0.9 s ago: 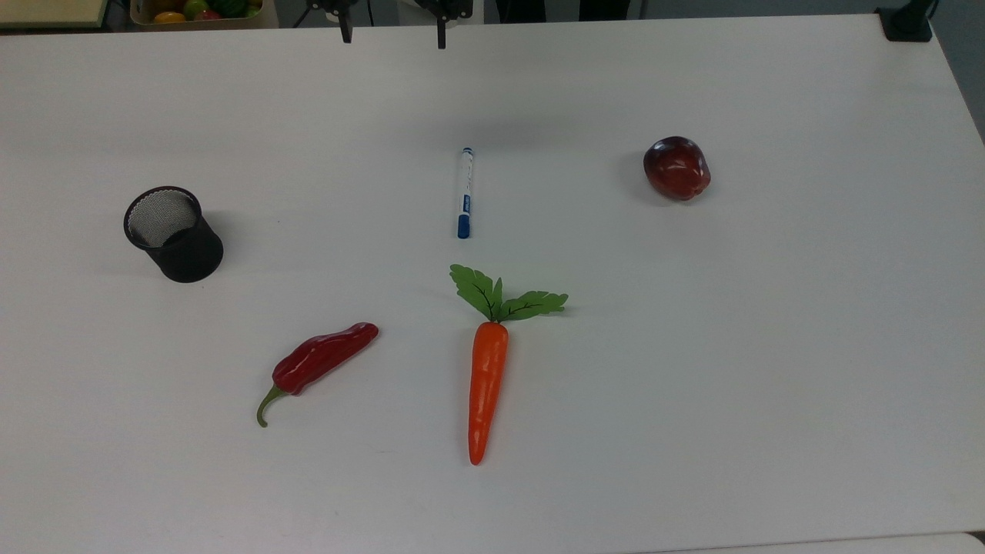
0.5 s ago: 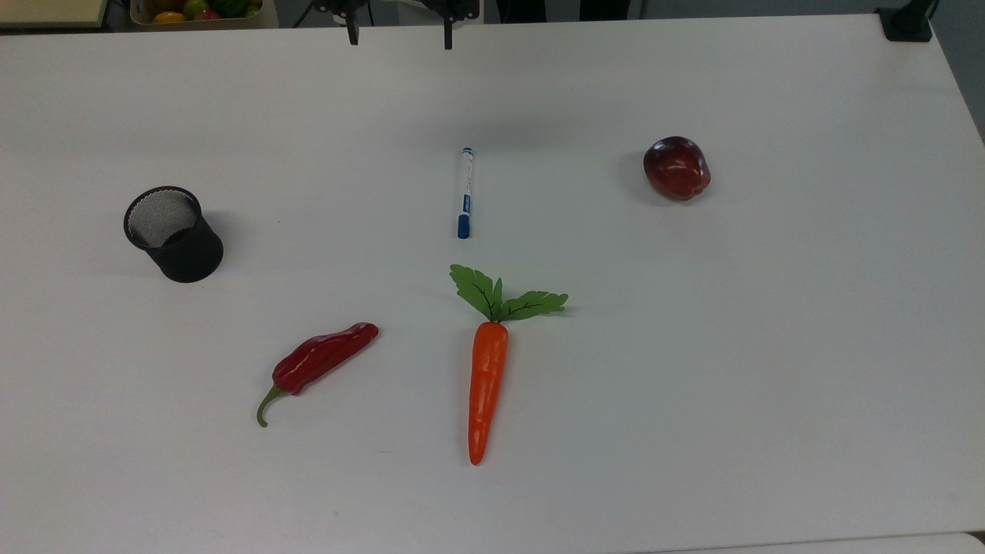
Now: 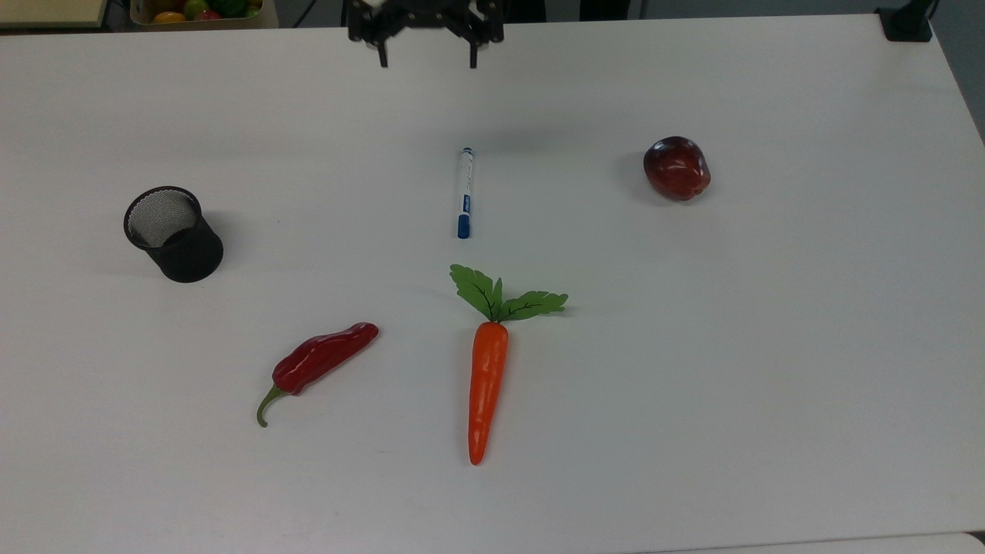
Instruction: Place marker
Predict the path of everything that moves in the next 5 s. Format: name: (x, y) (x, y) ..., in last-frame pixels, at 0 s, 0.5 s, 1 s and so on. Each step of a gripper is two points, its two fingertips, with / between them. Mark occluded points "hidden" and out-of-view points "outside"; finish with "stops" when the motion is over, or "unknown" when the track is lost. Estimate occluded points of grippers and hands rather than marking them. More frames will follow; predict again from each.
white marker with blue cap: (465, 192) (465, 192) (465, 192) (465, 192) (467, 193) (472, 194) (474, 187) (474, 149) (366, 137) (200, 157) (127, 195)
black two-finger robot gripper: (383, 66)/(473, 68) (413, 124)/(492, 121) (426, 173)/(499, 172) (445, 206)/(491, 206) (459, 215)/(480, 215) (465, 219)/(480, 219) (466, 213)/(480, 213) (466, 177)/(482, 177) (352, 162)/(367, 167) (178, 172)/(192, 180) (99, 205)/(113, 215)

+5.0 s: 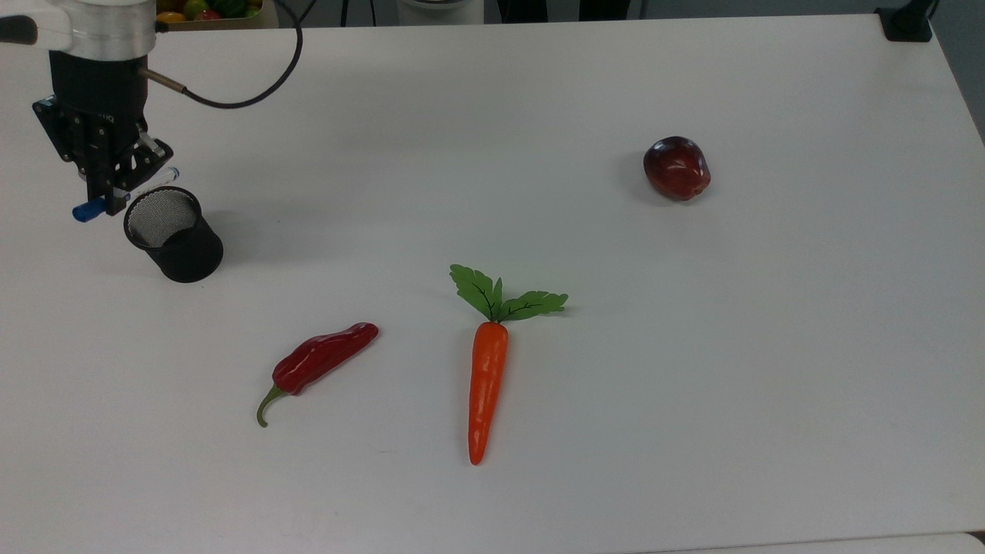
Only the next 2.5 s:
white marker with blue cap: (126, 194) (134, 219) (146, 226) (159, 233) stops
black two-finger robot gripper: (98, 203)/(112, 214) (107, 230)/(120, 241) (112, 231)/(133, 246) (89, 217)/(155, 252) (164, 206)/(252, 234) (316, 114)/(411, 129)

